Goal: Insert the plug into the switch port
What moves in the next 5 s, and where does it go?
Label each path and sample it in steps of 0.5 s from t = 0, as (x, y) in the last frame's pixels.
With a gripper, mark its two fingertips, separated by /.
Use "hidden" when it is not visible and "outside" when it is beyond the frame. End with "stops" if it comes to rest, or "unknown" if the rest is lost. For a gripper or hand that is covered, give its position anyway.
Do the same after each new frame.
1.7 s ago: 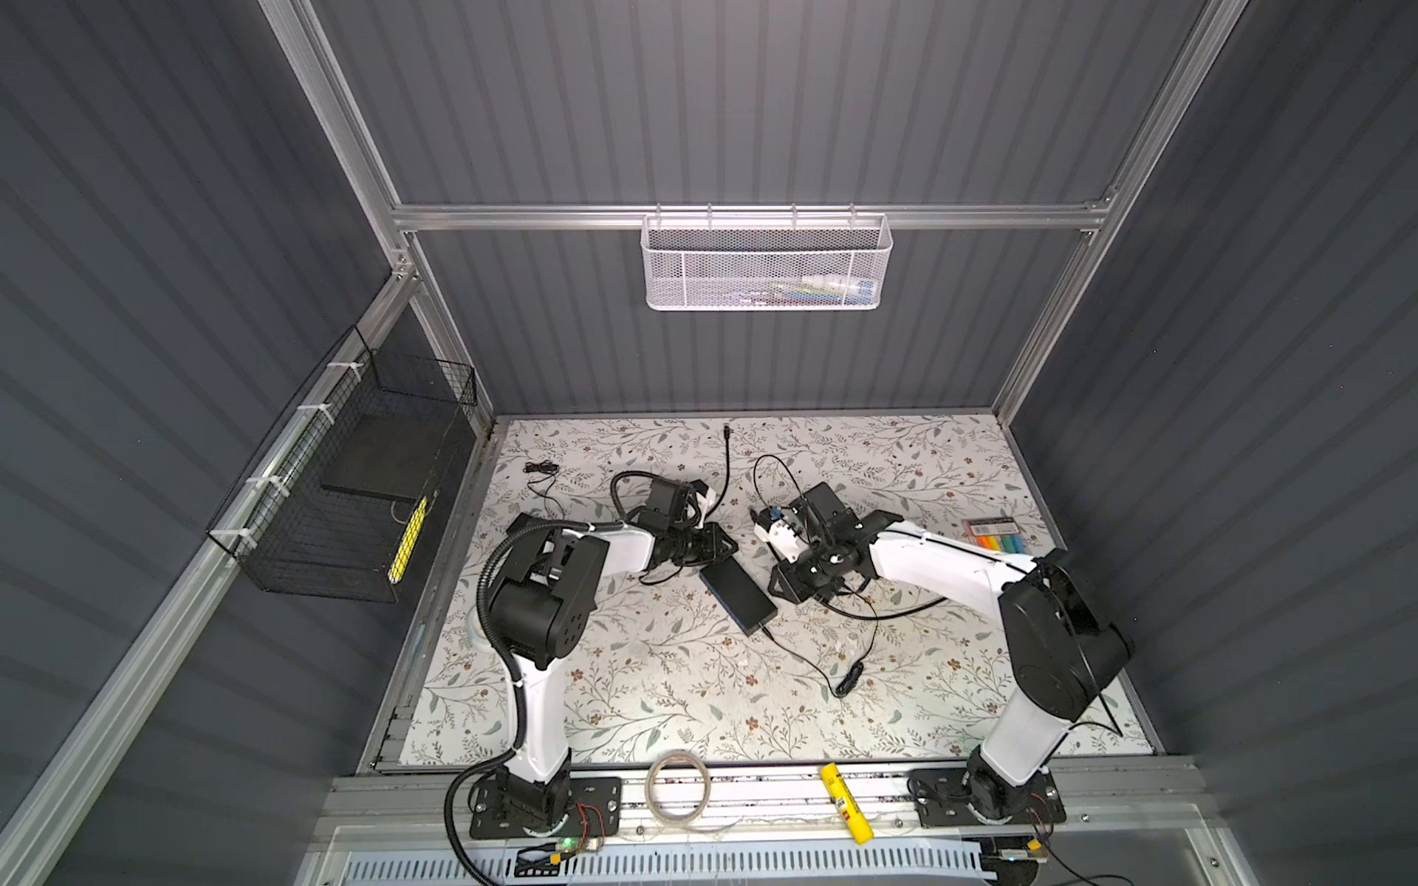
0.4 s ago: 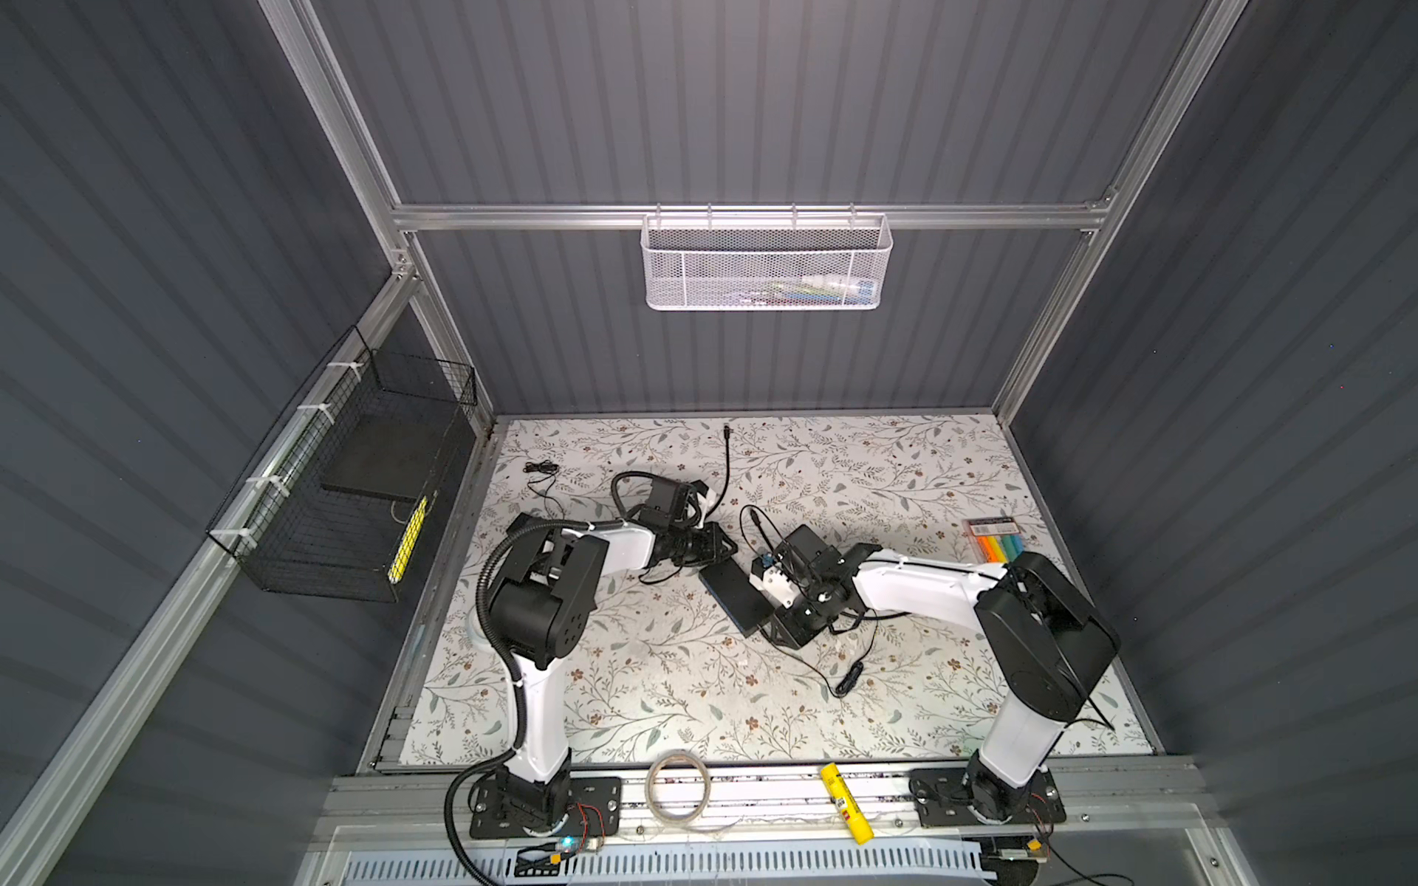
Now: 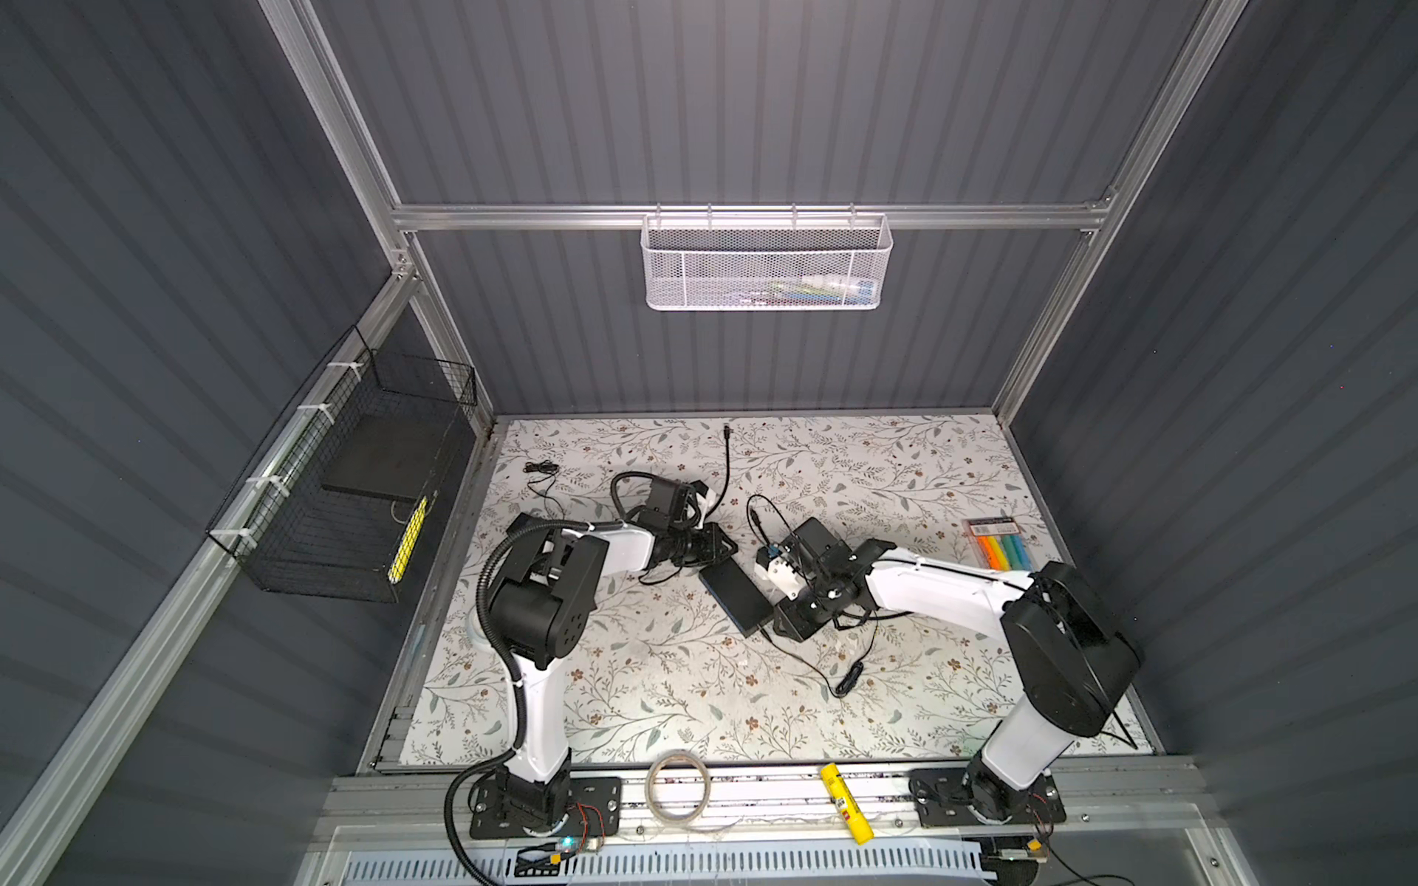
robot's right gripper: (777, 632)/(786, 625) (772, 642)/(782, 635) (770, 650)/(777, 644) (771, 645)/(771, 645) (769, 645)/(769, 645) (767, 644)/(767, 644) (764, 643)/(764, 643) (767, 636)/(767, 636) stops

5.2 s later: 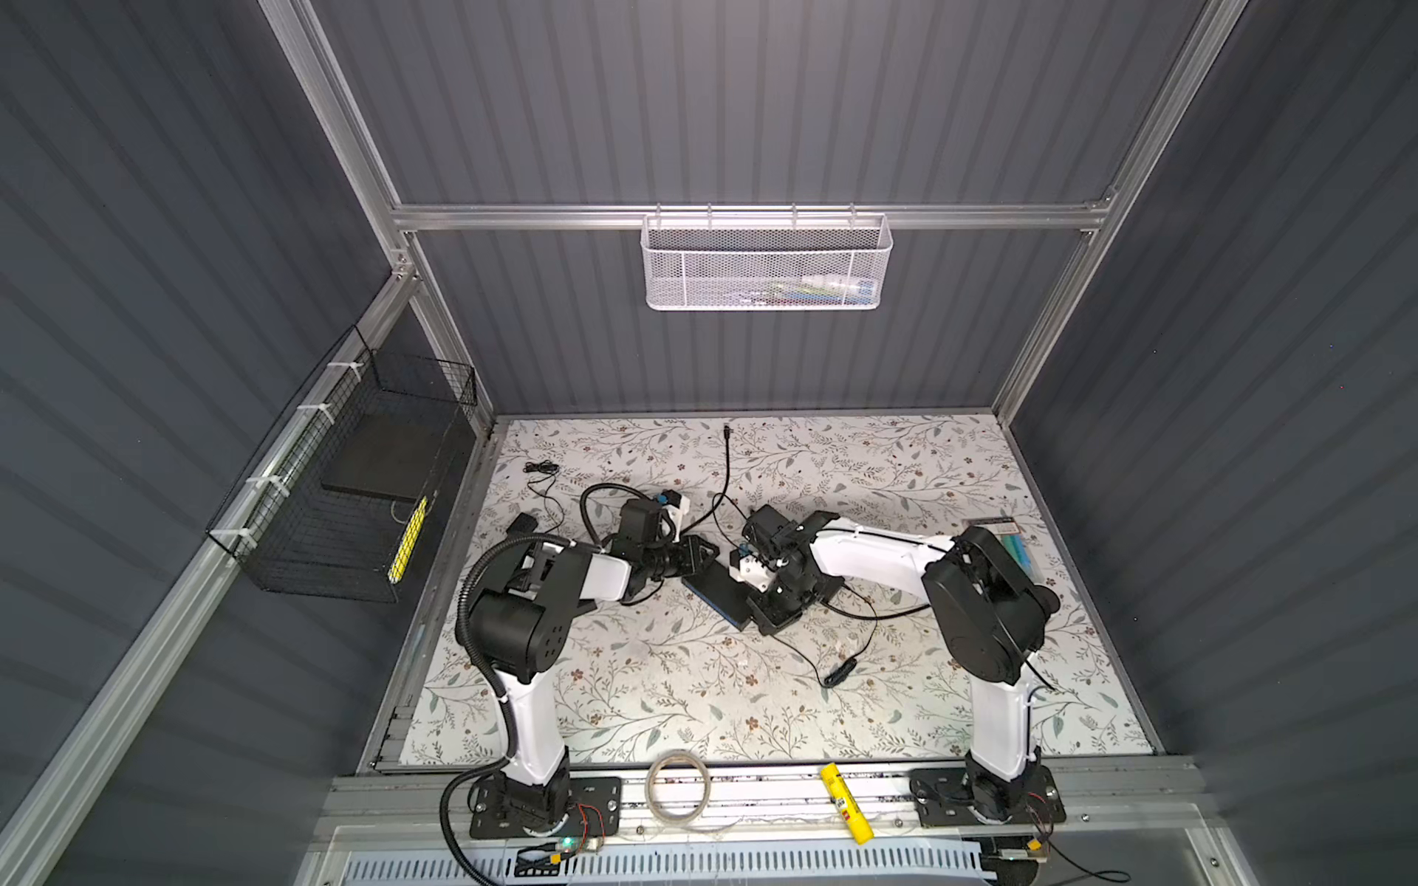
black power adapter with thin cord: (831, 631) (829, 629) (827, 626) (829, 626) (833, 629) (833, 629) (833, 629) (833, 629) (830, 620) (825, 607) (823, 601)
robot's left gripper: (709, 557)/(719, 555) (707, 555)/(718, 553) (706, 553)/(717, 551) (699, 554)/(710, 551) (709, 557)/(725, 551) (691, 534)/(720, 528) (691, 553)/(718, 550) (698, 561)/(719, 558) (697, 567)/(715, 562) (685, 566)/(704, 557) (680, 571)/(703, 557)
robot's right gripper: (763, 630)/(763, 630) (761, 626)/(761, 626) (761, 621)/(761, 621) (765, 614)/(766, 613) (789, 602)/(798, 595) (799, 587)/(819, 583) (771, 601)/(791, 604) (758, 603)/(776, 608) (757, 590)/(768, 594) (748, 577)/(758, 579) (751, 523)/(764, 522)

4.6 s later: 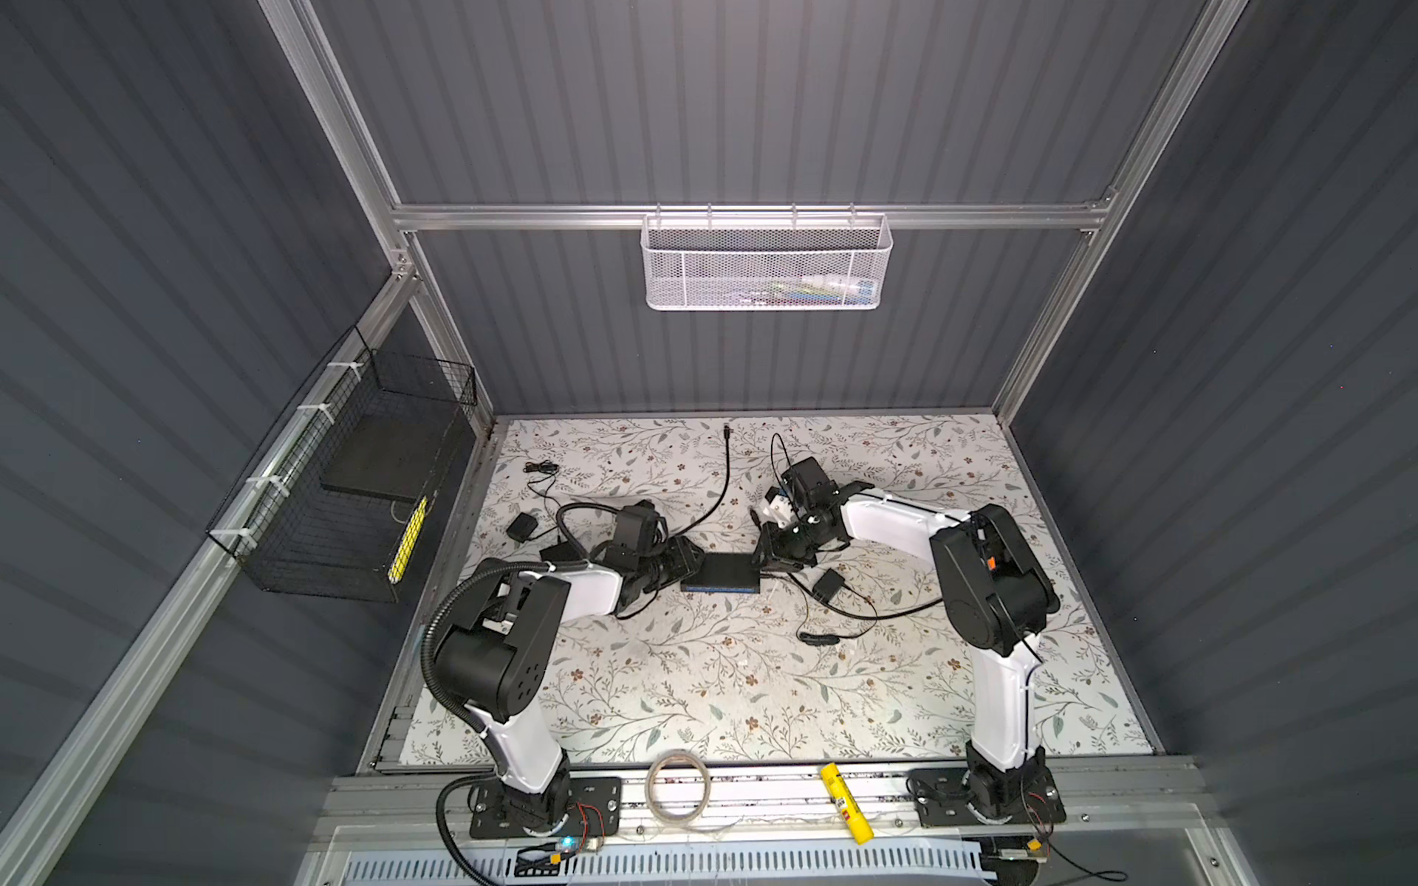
black ethernet cable with plugs: (833, 607) (833, 607) (833, 607) (826, 579) (810, 509) (812, 451) (844, 512) (846, 584) (838, 619) (831, 628) (831, 629)
black power adapter with thin cord: (824, 605) (823, 600) (821, 596) (825, 587) (837, 569) (844, 558) stops
robot's left gripper: (685, 565)/(704, 555) (666, 571)/(689, 557) (617, 549)/(644, 533) (618, 556)/(645, 541) (622, 560)/(648, 545) (622, 558)/(649, 544) (634, 550)/(659, 537) (678, 541)/(701, 536) (702, 519)/(720, 518) (731, 524)/(742, 523) (739, 518)/(741, 518)
robot's right gripper: (748, 567)/(758, 569) (753, 514)/(765, 512) (751, 526)/(764, 521) (762, 523)/(764, 523) (793, 392)/(794, 392) (824, 353)/(825, 353) (843, 385)/(845, 384) (776, 514)/(777, 513) (755, 531)/(755, 531) (746, 544)/(747, 543) (743, 545)/(743, 545)

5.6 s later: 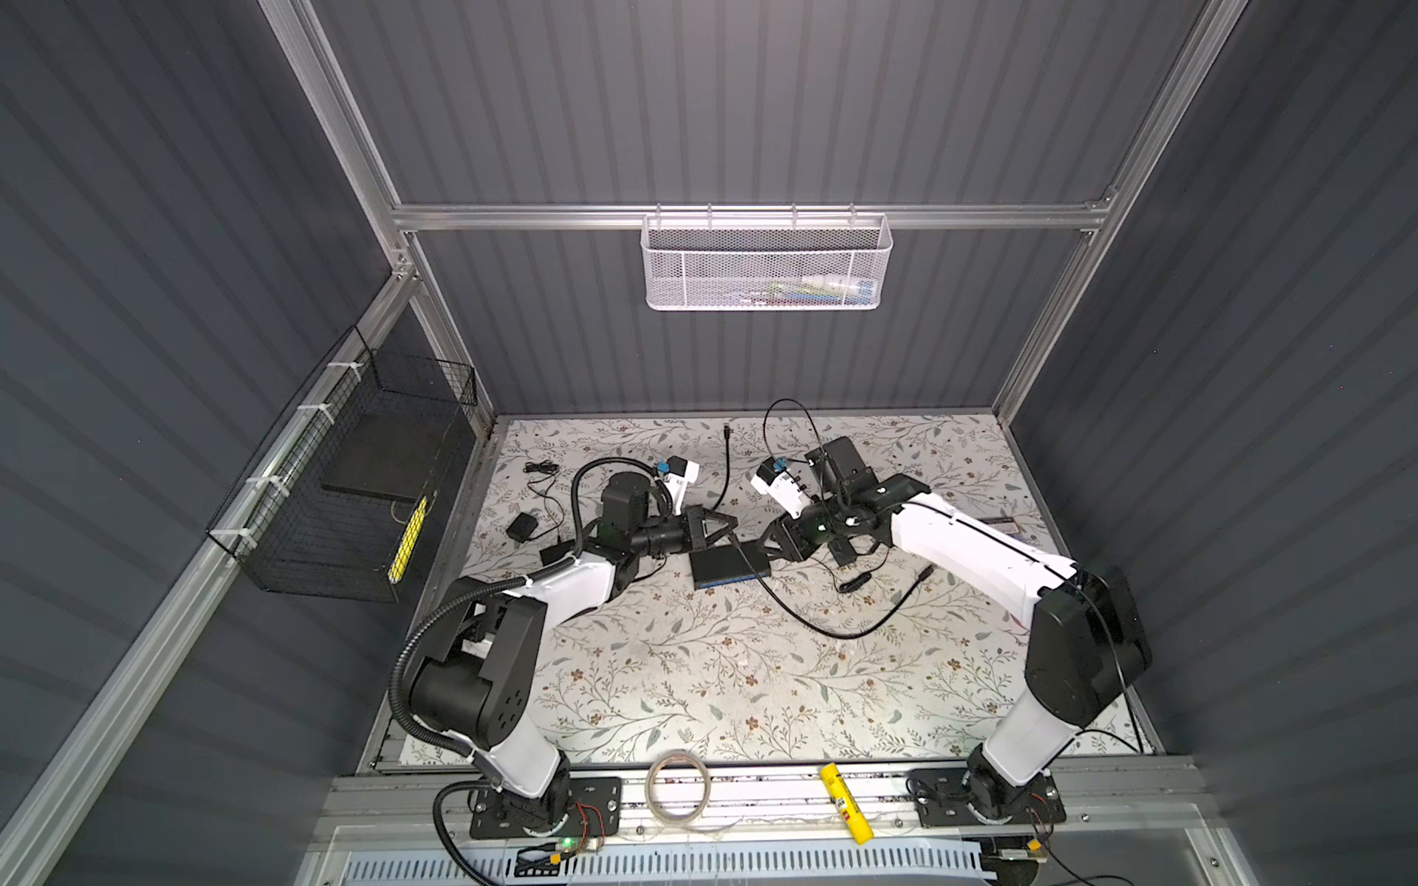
black ethernet cable with plugs: (826, 631) (818, 633) (824, 633) (835, 643) (842, 658) stops
robot's left gripper: (734, 522)/(735, 521) (727, 534)/(729, 533) (725, 535)/(730, 532) (693, 508)/(709, 502) (710, 528)/(726, 525) (714, 533)/(729, 530) (718, 542)/(731, 540) stops
robot's right gripper: (758, 547)/(768, 539) (727, 563)/(739, 552) (726, 554)/(729, 552) (749, 585)/(752, 583) (750, 604)/(753, 603) (749, 609)/(752, 607) (749, 605)/(752, 604) stops

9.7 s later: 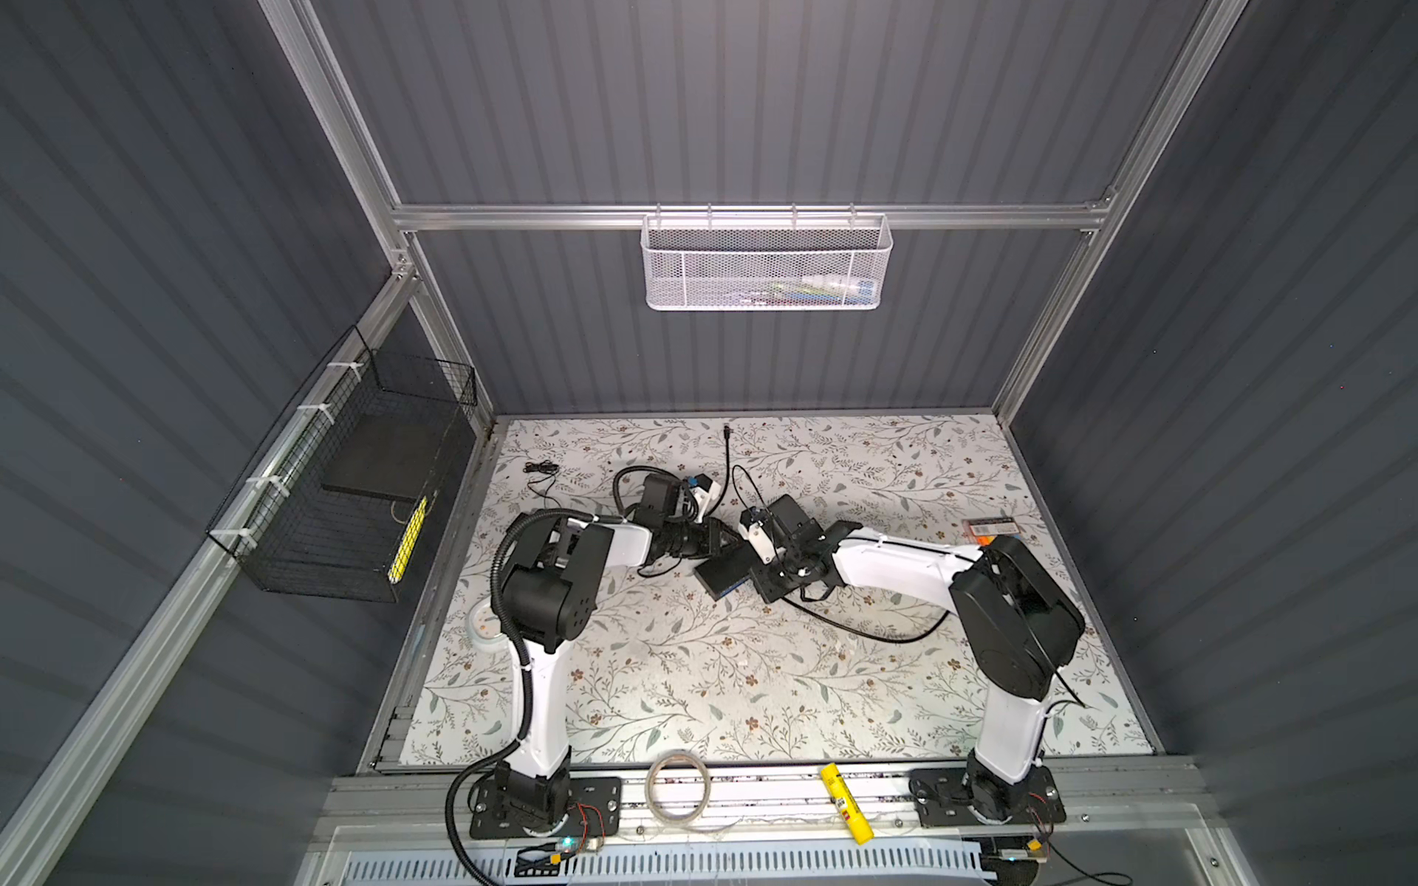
robot's right gripper: (757, 582)/(760, 580) (758, 592)/(761, 590) (760, 592)/(763, 591) (768, 574)/(771, 572) (768, 568)/(771, 566) (761, 558)/(764, 556) stops

